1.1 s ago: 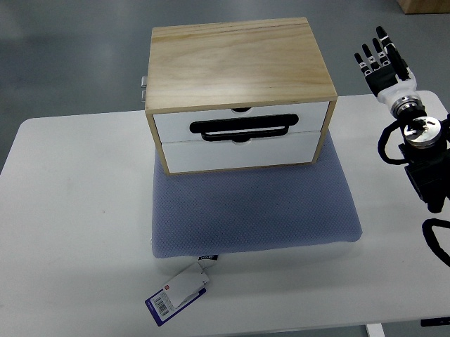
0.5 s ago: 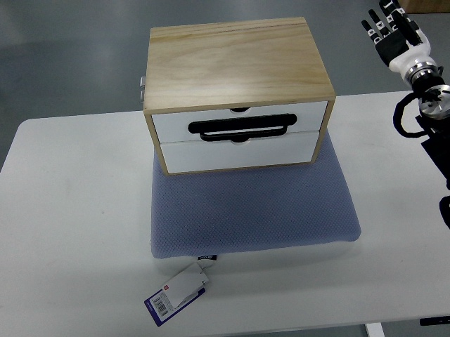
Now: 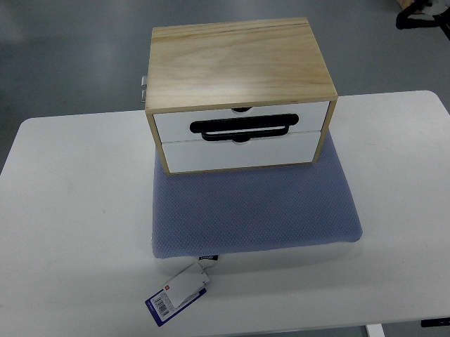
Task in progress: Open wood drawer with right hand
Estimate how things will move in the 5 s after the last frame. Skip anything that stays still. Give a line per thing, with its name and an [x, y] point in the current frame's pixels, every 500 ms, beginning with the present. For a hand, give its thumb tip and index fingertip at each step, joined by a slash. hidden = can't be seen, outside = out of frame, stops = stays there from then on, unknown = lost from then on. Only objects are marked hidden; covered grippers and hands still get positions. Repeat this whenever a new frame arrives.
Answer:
white-fronted wooden drawer with black handle: [242, 122] [242, 122] [242, 122] [242, 122] [242, 122] [242, 122] [242, 126] [244, 133] [247, 140] [250, 146] [250, 147]
five-fingered robot hand: outside [196, 73]/[138, 17] [217, 156]/[162, 118] [230, 160]/[184, 120] [243, 163]/[206, 121] [255, 166]/[228, 123] [258, 176]/[228, 140] [264, 187]/[230, 151] [274, 200]/[234, 166] [283, 211]/[238, 178] [287, 198]/[240, 165]

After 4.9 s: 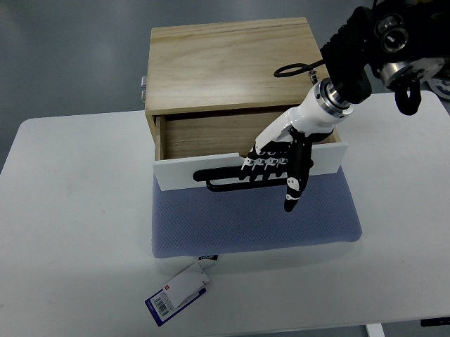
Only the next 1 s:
five-fingered robot hand: [288, 210]/[241, 178] [284, 146]/[236, 107] outside

